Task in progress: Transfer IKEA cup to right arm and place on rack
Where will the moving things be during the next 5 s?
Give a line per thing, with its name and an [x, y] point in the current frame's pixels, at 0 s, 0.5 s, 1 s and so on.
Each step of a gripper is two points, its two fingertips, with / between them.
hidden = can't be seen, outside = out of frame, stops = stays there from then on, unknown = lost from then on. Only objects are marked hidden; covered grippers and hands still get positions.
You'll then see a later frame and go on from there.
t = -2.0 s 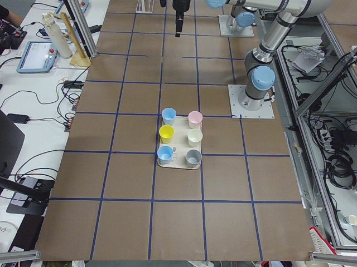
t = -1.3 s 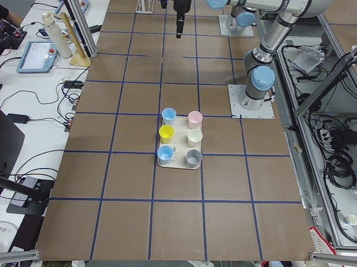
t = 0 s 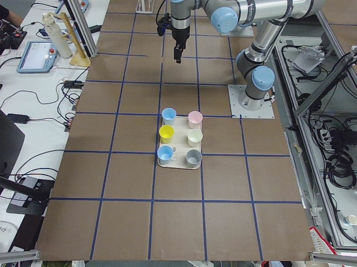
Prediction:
pink cup: [195, 120] [195, 120] [195, 120] [195, 120] [195, 120] [195, 120] [195, 120] [195, 120] [195, 111] [195, 100] [193, 71]
robot's left gripper: [179, 63]/[183, 50] [180, 91]/[188, 78] [181, 111]/[191, 99] [183, 121]/[192, 109] [185, 126]/[194, 114] [186, 127]/[196, 116] [186, 128]/[195, 118] [189, 126]/[193, 122] [191, 122]/[191, 121] [190, 108]/[191, 108] [191, 80]/[191, 79]
robot's right gripper: outside outside [184, 2]/outside [184, 1]/[184, 2] outside/[183, 4] outside/[182, 5] outside/[183, 5] stops

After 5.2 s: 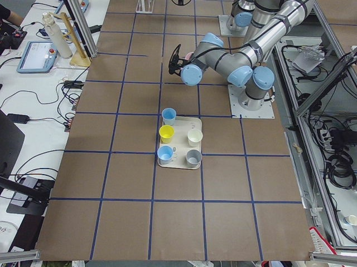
pink cup: [191, 59] [188, 42] [185, 25] [182, 8] [182, 6] [182, 7] [182, 6] [181, 6] [180, 5] [177, 3] [173, 2]
robot's left gripper: [190, 67]/[190, 67] [185, 35]/[185, 34] [181, 19]/[181, 19] [181, 14]/[181, 14] [181, 13]/[181, 13] [181, 13]/[181, 13] [181, 13]/[181, 13] [181, 13]/[181, 13] [180, 17]/[181, 9] [179, 21]/[180, 6] [179, 29]/[178, 13]
robot's right gripper: outside/[180, 6] outside/[180, 6] outside/[180, 8] outside/[180, 9] outside/[180, 10] outside/[181, 10] outside/[181, 10] outside/[181, 9] outside/[179, 7] outside/[172, 3] outside

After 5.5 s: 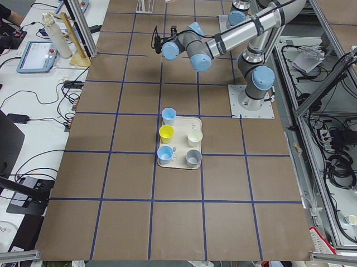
robot's left gripper: [175, 50]/[174, 34] [170, 68]/[170, 53] [163, 55]/[165, 43] [165, 37]/[166, 26] [172, 41]/[172, 30] [173, 44]/[174, 33] [170, 46]/[171, 34] [170, 46]/[170, 34] [169, 45]/[170, 34] [169, 44]/[170, 32] [170, 42]/[170, 30]

